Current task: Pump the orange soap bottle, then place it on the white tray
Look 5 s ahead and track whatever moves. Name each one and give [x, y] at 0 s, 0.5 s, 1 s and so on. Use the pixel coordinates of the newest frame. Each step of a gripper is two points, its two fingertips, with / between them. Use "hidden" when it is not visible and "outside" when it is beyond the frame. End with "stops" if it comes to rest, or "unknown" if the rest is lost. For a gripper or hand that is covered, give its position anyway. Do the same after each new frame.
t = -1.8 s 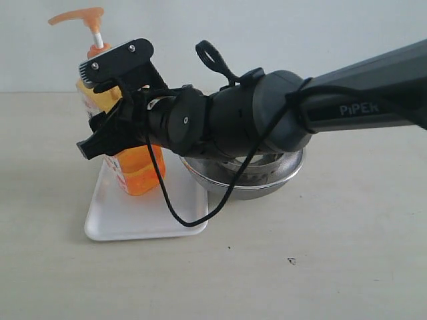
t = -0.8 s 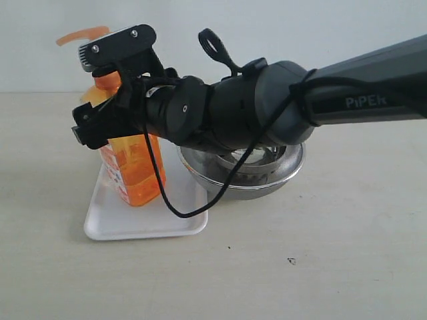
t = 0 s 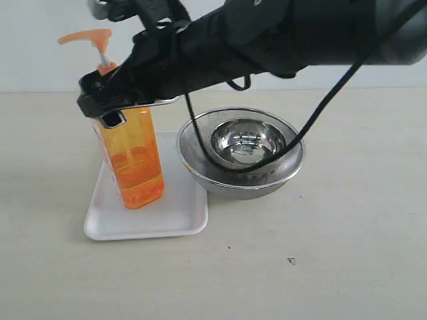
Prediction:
robot's left gripper: outside outside outside outside [47, 131]/[50, 132] [70, 118]/[73, 119] [75, 111]/[77, 112] [86, 118]/[88, 120] [84, 113]/[86, 114] [88, 99]/[90, 100] [94, 100]/[97, 101]
robot's right gripper: [89, 104]/[149, 73] [166, 107]/[200, 93] [181, 101]/[183, 100] [182, 119]/[182, 118] [171, 124]/[171, 124] [163, 124]/[163, 124] [160, 128]/[160, 128] [158, 131]/[158, 131] [153, 127]/[153, 127] stops

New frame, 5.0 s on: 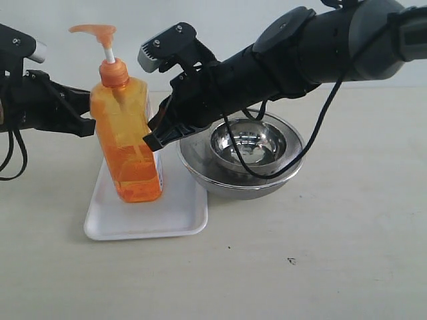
robot's left gripper: [94, 100]/[97, 101] [93, 101]/[95, 102] [9, 48]/[12, 49] outside outside stops
robot's right gripper: [152, 125]/[152, 125] [154, 123]/[154, 123] [175, 73]/[175, 73] [257, 25]/[257, 25] [257, 25]/[257, 25] [257, 25]/[257, 25] outside outside outside outside outside

